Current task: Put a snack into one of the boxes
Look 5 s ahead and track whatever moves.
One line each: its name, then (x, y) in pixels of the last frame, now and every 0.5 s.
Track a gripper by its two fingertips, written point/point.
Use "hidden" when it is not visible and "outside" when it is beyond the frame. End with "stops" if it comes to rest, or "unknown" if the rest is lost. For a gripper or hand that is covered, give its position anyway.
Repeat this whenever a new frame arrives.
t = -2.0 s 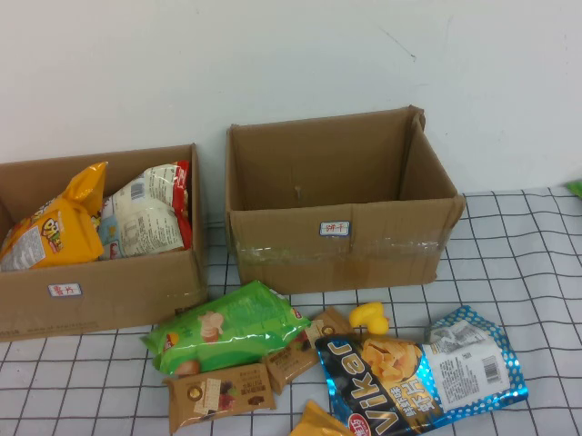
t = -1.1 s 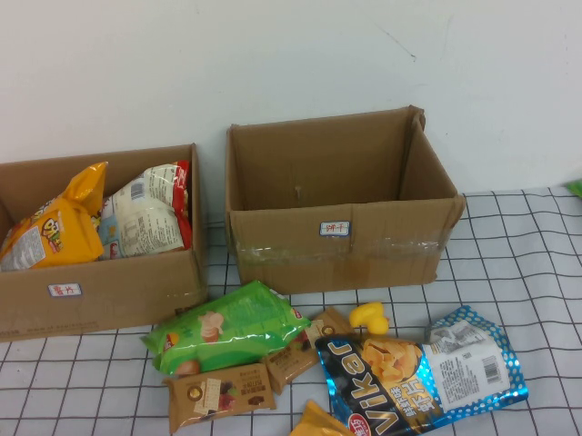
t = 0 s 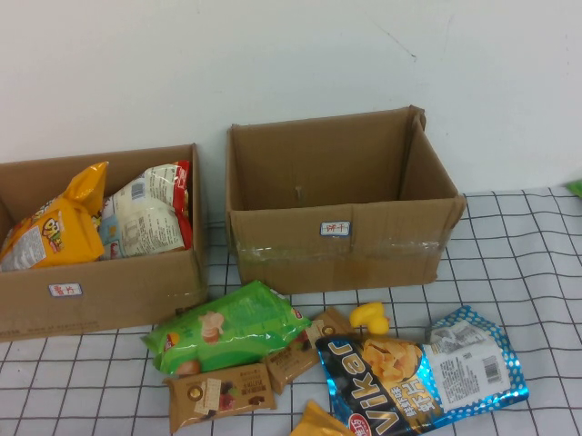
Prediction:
blue and black Vikar chip bag: (420, 377) (420, 377) (420, 377) (420, 377) (421, 379) (412, 333) (272, 257) (150, 177) (85, 131) (69, 154) (87, 192)
robot's right gripper: outside outside (476, 356)/(475, 309) (428, 371)/(418, 318) (427, 397)/(417, 351) (425, 351)/(423, 335) (303, 241)/(303, 224) (155, 165)/(162, 155) (97, 130)/(105, 123) (96, 172)/(102, 164) (129, 193)/(159, 166)

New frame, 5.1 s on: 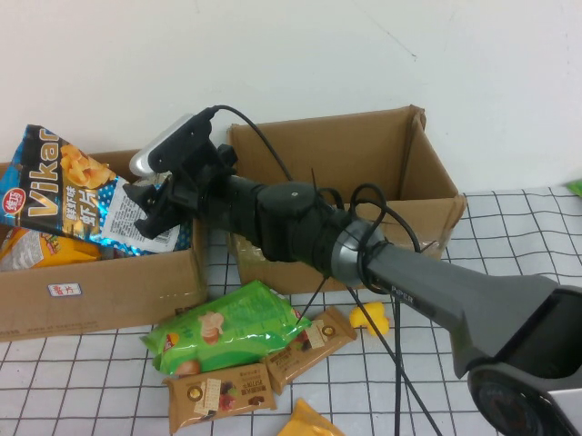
robot's right gripper: (131, 191)/(161, 164) (80, 126)/(101, 105) (198, 149)/(198, 148) (393, 117)/(393, 116) (472, 349)/(472, 348) (349, 419)/(348, 419) (265, 434)/(260, 405) (219, 423)/(216, 364) (240, 422)/(239, 367) (236, 415)/(235, 362) (227, 415)/(226, 375)

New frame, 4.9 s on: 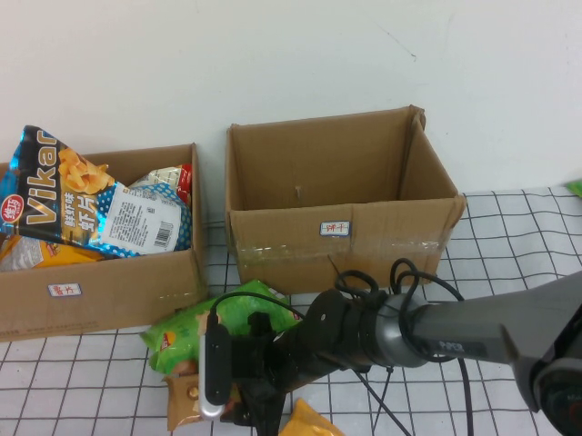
brown wafer packet: (218, 396) (179, 360) (193, 141) (314, 105) (326, 130) hidden hidden hidden hidden hidden hidden
robot's right gripper: (228, 415)/(226, 375) (192, 381)/(194, 338) (220, 166)/(238, 118) (312, 162)/(338, 132) (324, 109)/(352, 90) outside (542, 124)/(542, 124) outside outside outside outside

